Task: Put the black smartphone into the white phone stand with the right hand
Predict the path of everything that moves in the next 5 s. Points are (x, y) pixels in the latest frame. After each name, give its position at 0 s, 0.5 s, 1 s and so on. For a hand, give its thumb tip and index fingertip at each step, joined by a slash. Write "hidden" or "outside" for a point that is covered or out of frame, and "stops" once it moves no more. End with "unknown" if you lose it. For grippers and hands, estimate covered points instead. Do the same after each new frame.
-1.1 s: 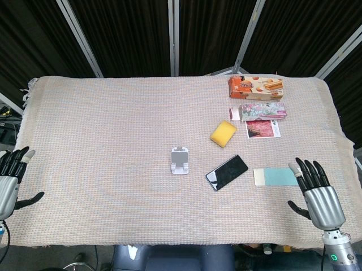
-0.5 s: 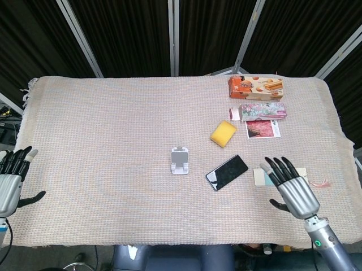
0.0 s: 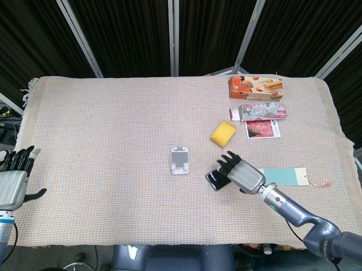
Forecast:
black smartphone: (227, 173) (227, 173) (227, 173) (227, 172) (227, 165) (205, 148) (182, 151) (182, 150) (179, 152) (180, 152) (182, 150)
left robot hand: (46, 190)/(40, 150) (45, 189)/(39, 149) (45, 189)/(40, 149) (46, 189)/(41, 150) (45, 189)/(38, 148) (43, 187)/(36, 147) (38, 186)/(28, 146) stops
right robot hand: (240, 190)/(215, 167) (232, 185)/(205, 168) (231, 183)/(208, 171) (230, 181)/(213, 173) (230, 174)/(213, 167) (212, 159)/(190, 152) (192, 155)/(169, 155) (192, 153)/(170, 153) (189, 156)/(167, 155) (190, 155)/(167, 155) (192, 154)/(169, 154)

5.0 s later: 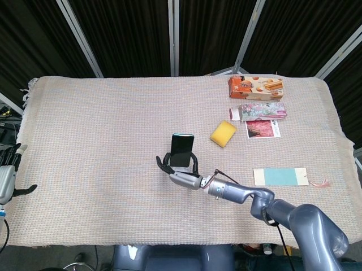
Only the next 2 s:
left robot hand: (37, 186)/(27, 146) (37, 186)/(27, 146) (37, 186)/(27, 146) (40, 187)/(30, 146) (44, 189)/(35, 148)
right robot hand: (192, 154)/(169, 154) (192, 155)/(168, 155) (188, 157)/(166, 156) (201, 157)/(174, 157) (242, 158)/(223, 145)

